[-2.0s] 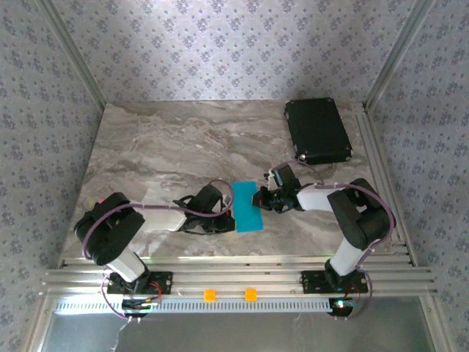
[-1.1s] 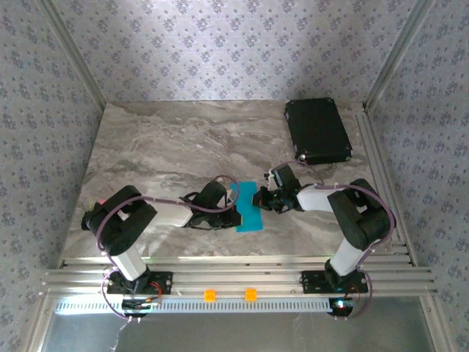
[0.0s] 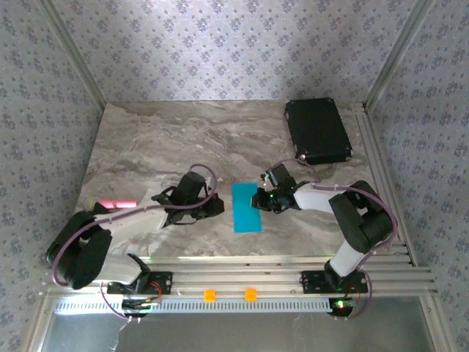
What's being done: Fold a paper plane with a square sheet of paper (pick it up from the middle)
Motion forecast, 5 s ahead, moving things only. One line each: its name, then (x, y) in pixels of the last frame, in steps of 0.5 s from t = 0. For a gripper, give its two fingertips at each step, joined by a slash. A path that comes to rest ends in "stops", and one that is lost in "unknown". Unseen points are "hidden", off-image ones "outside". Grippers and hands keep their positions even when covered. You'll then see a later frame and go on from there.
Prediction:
robot's left gripper: (224, 208)/(224, 208) (231, 186)/(231, 186) (238, 184)/(238, 183) stops
robot's right gripper: (253, 205)/(253, 205) (264, 208)/(271, 211) (258, 220)/(266, 224) (255, 222)/(264, 227) (254, 224)/(263, 229) (252, 221)/(260, 226) (254, 228)/(262, 233) (253, 223)/(260, 228) stops

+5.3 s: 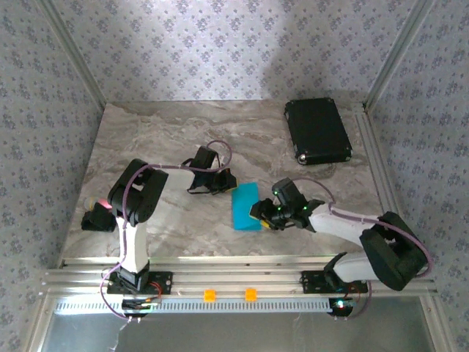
robot's left gripper: (237, 187)/(237, 186) (237, 187)/(237, 187) (237, 187)/(238, 186) (238, 187)/(242, 185) (231, 190)/(237, 189) (230, 192)/(236, 192) (236, 203)/(243, 207) (243, 217)/(253, 234) (241, 213)/(250, 230) (241, 212)/(248, 225) (243, 214)/(246, 221)
robot's right gripper: (251, 215)/(259, 221) (252, 206)/(256, 210) (253, 205)/(256, 207) (254, 206)/(255, 207) (255, 200)/(257, 202) (249, 200)/(251, 202) (253, 201)/(253, 202) stops

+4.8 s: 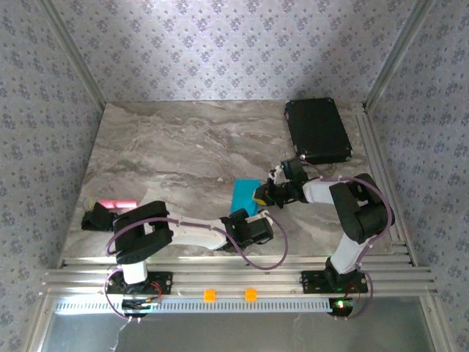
folded turquoise paper: (244, 202) (244, 202) (245, 202) (245, 202) (255, 202) stops
robot's left gripper: (242, 213)/(246, 222) (243, 215)/(246, 221) (244, 217)/(246, 220) (244, 217)/(244, 217) (256, 210)/(256, 210) (258, 209)/(258, 209) (257, 209)/(258, 209) (253, 205)/(256, 206) (253, 205)/(254, 205) (249, 207)/(250, 207) (248, 207)/(249, 207)
robot's right gripper: (253, 198)/(253, 199) (253, 198)/(253, 198) (253, 198)/(254, 198) (261, 192)/(266, 197) (286, 196)/(291, 200) (271, 209)/(271, 209) (266, 212)/(266, 212) stops

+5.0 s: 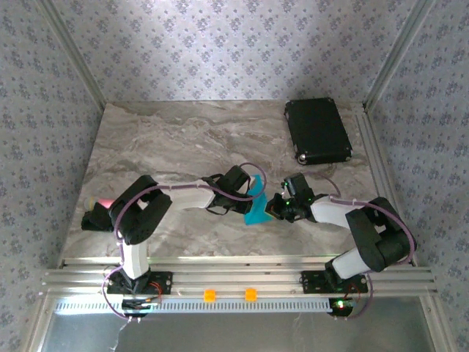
robot's right gripper: (266, 211)/(266, 211) (266, 211)/(266, 211) (266, 211)/(266, 211) (266, 211)/(266, 211) (259, 201)/(259, 201) (255, 199)/(255, 200) (260, 202)/(260, 202) (261, 194)/(261, 194) (267, 195)/(267, 195) (259, 199)/(259, 199) (269, 193)/(269, 194)

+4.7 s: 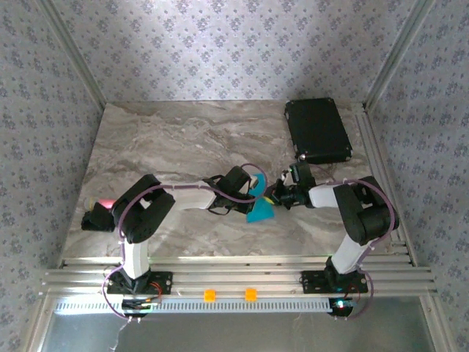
robot's left gripper: (250, 206)/(250, 206) (250, 206)/(250, 206) (249, 206)/(251, 206) (236, 196)/(247, 199) (252, 206)/(254, 207) (256, 209)/(258, 209) (252, 214)/(254, 215) (251, 217)/(251, 217) (246, 221)/(246, 221) (247, 215)/(247, 215) (254, 208)/(254, 208)

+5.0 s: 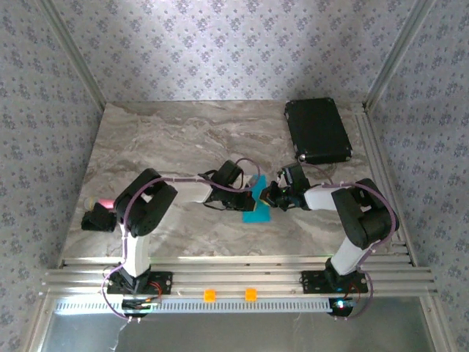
robot's left gripper: (254, 209)/(254, 209) (252, 213)/(252, 213) (251, 213)/(251, 213) (251, 213)/(252, 213) (252, 213)/(252, 213) (244, 219)/(244, 219) (255, 207)/(255, 207) (251, 216)/(251, 216) (238, 227)/(238, 227) (249, 210)/(249, 210) (248, 215)/(248, 215)

